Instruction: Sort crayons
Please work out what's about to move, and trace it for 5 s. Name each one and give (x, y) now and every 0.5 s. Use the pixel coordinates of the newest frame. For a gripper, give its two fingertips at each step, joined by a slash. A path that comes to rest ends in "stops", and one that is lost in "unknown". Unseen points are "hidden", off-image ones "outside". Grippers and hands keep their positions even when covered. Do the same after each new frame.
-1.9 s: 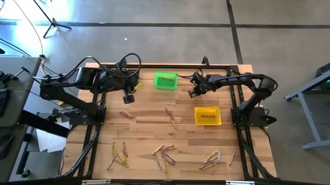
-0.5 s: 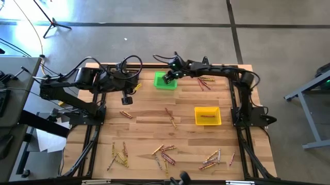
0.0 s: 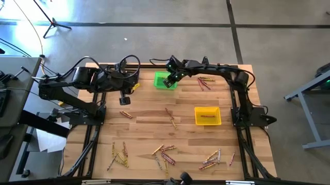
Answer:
copper crayon: (201, 85) (201, 85) hidden hidden hidden hidden hidden (204, 114) hidden (201, 117) (201, 117)
robot's left gripper: (137, 80)/(137, 84) (136, 82)/(137, 85) (136, 79)/(137, 83) (136, 79)/(137, 82) (136, 79)/(137, 82) (136, 79)/(137, 83) (135, 78)/(136, 82) (133, 78)/(134, 82) (126, 80)/(126, 84) (122, 81)/(122, 85) (119, 81)/(119, 84)
robot's right gripper: (169, 81)/(170, 80) (186, 84)/(187, 82) (199, 87)/(201, 87) (201, 85)/(204, 85) (201, 88)/(203, 87) (200, 88)/(200, 88) (202, 102)/(203, 102) (214, 112)/(214, 112) (206, 118)/(207, 118) (193, 112)/(195, 113) (178, 121)/(181, 120)

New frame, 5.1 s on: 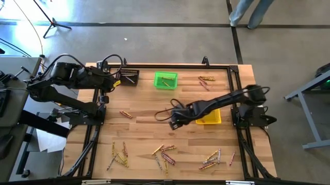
copper crayon: (169, 114) (169, 114) (169, 114) (169, 114) hidden (176, 101) (178, 99) (179, 97) (179, 97) (179, 97) hidden
robot's right gripper: (177, 124)/(179, 123) (175, 126)/(178, 125) (176, 128)/(178, 127) (177, 130)/(178, 129) (167, 94)/(168, 94) (173, 80)/(173, 80) (172, 82)/(174, 81) (180, 92)/(182, 90) (181, 95)/(183, 93) (181, 98)/(183, 96) (183, 101)/(184, 100)

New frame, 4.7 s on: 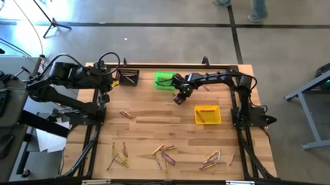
copper crayon: (179, 97) hidden hidden hidden hidden hidden hidden hidden hidden hidden (206, 116)
gold crayon: (122, 163) (122, 163) (122, 163) (122, 163) (122, 163) (122, 163) (122, 163) (122, 163) (122, 163) (119, 166) (116, 168)
robot's left gripper: (117, 80)/(117, 84) (117, 80)/(117, 84) (117, 80)/(117, 84) (117, 80)/(117, 84) (119, 80)/(119, 84) (127, 91)/(128, 94) (118, 132)/(118, 135) (123, 142)/(126, 144) (123, 146)/(126, 146) (124, 145)/(127, 146) (126, 146)/(126, 146)
robot's right gripper: (181, 99)/(183, 97) (185, 104)/(185, 104) (185, 109)/(185, 109) (212, 112)/(212, 111) (210, 117)/(211, 117) (209, 117)/(212, 114) (211, 121)/(213, 118) stops

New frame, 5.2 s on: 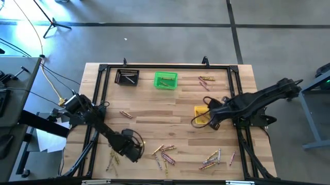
copper crayon: hidden hidden (184, 102) (198, 101) hidden hidden (208, 113) stops
copper crayon: (207, 110) (207, 114) (207, 114) (207, 114) hidden hidden (208, 120) stops
robot's left gripper: (129, 145)/(129, 145) (158, 125)/(158, 125) (183, 94)/(183, 94) (204, 102)/(204, 102) (209, 106)/(209, 107) (210, 111)/(210, 114) (167, 126)/(167, 128) (122, 139)/(124, 141) (106, 150)/(109, 150) (107, 147)/(109, 148) (109, 146)/(109, 146)

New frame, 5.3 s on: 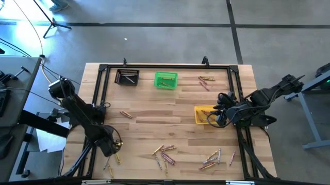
robot's left gripper: (108, 146)/(108, 146) (118, 136)/(118, 136) (148, 99)/(148, 99) (158, 77)/(158, 77) (165, 72)/(165, 72) (167, 72)/(168, 74) (164, 101)/(164, 103) (138, 144)/(139, 146) (119, 167)/(121, 169) (107, 173)/(109, 174) (110, 173)/(112, 174)
robot's right gripper: (212, 112)/(214, 108) (212, 111)/(213, 107) (210, 102)/(213, 100) (210, 94)/(213, 92) (210, 91)/(214, 89) (211, 91)/(214, 89) (211, 92)/(214, 90) (210, 93)/(213, 91) (210, 95)/(213, 92) stops

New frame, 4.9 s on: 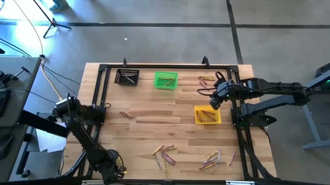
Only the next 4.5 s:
gold crayon: hidden hidden hidden hidden (129, 144) (134, 139) (138, 134) hidden hidden hidden
gold crayon: (118, 156) hidden hidden hidden (134, 142) (141, 136) (148, 130) (154, 126) (160, 121) (165, 117)
robot's left gripper: (110, 173)/(112, 174) (111, 173)/(113, 173) (116, 170)/(116, 170) (137, 134)/(137, 134) (158, 86)/(158, 86) (163, 81)/(164, 81) (167, 93)/(168, 95) (142, 125)/(142, 127) (147, 122)/(146, 125) (150, 121)/(148, 123)
robot's right gripper: (211, 96)/(213, 93) (211, 96)/(213, 93) (211, 96)/(213, 93) (210, 95)/(213, 92) (207, 93)/(210, 91) (206, 94)/(208, 91) (204, 96)/(206, 94) (202, 98)/(205, 95) (201, 100)/(203, 97) (200, 100)/(203, 97)

